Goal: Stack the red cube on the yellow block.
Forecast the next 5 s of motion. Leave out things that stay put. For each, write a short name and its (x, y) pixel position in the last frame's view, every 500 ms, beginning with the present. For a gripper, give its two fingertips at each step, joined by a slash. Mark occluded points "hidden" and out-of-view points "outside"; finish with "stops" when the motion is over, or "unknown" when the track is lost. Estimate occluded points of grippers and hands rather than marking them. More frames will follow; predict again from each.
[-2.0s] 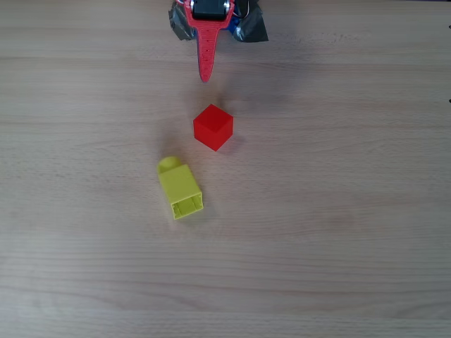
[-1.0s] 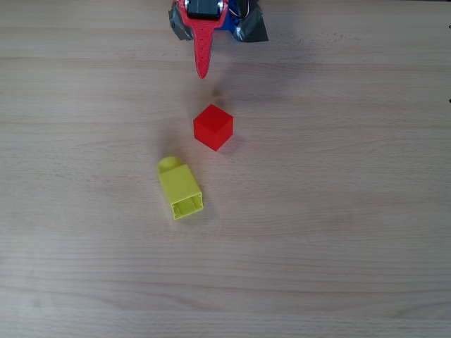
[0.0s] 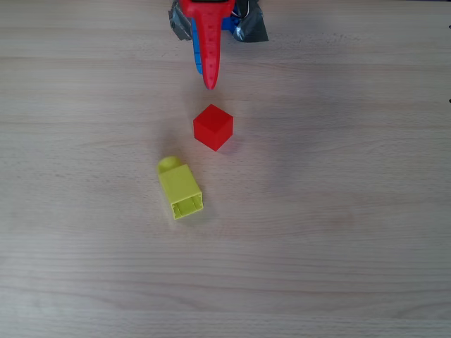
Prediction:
gripper: (203, 76)/(208, 96) (202, 102)/(206, 128) (208, 108)/(215, 141) (207, 114)/(214, 147) (208, 95)/(214, 129) (208, 78)/(213, 117) (208, 89)/(213, 129) (217, 91)/(226, 130) (215, 95)/(222, 130) (213, 99)/(222, 139) (210, 100)/(219, 142)

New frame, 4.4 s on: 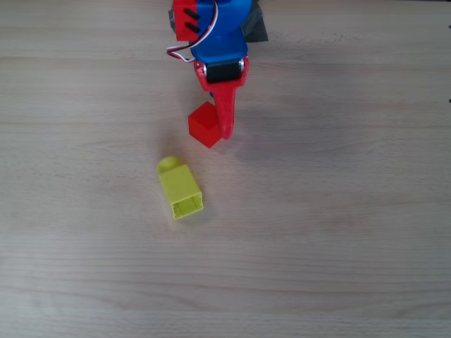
red cube: (208, 125) (208, 123) (207, 121) (207, 119) (208, 113) (193, 108) (186, 129) (177, 158) (175, 177) (171, 177) (174, 173)
gripper: (215, 98)/(224, 137) (212, 100)/(221, 142) (205, 102)/(213, 144) (203, 106)/(209, 136) (202, 108)/(204, 125) (189, 102)/(191, 119) (179, 120)/(177, 138) (176, 159)/(173, 178) (168, 171)/(164, 192) (164, 171)/(159, 192) (167, 167)/(163, 188)

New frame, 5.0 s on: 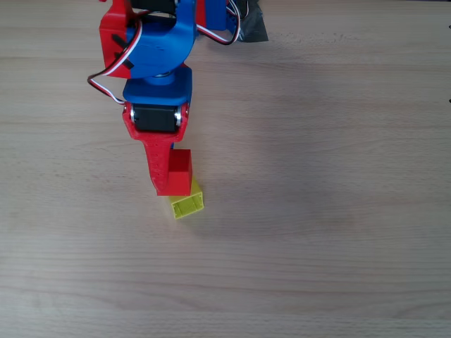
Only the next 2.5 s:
gripper: (167, 167)/(163, 188) (171, 168)/(167, 189) (172, 163)/(163, 216) (177, 147)/(168, 198) (221, 83)/(221, 83) (220, 70)/(220, 70)

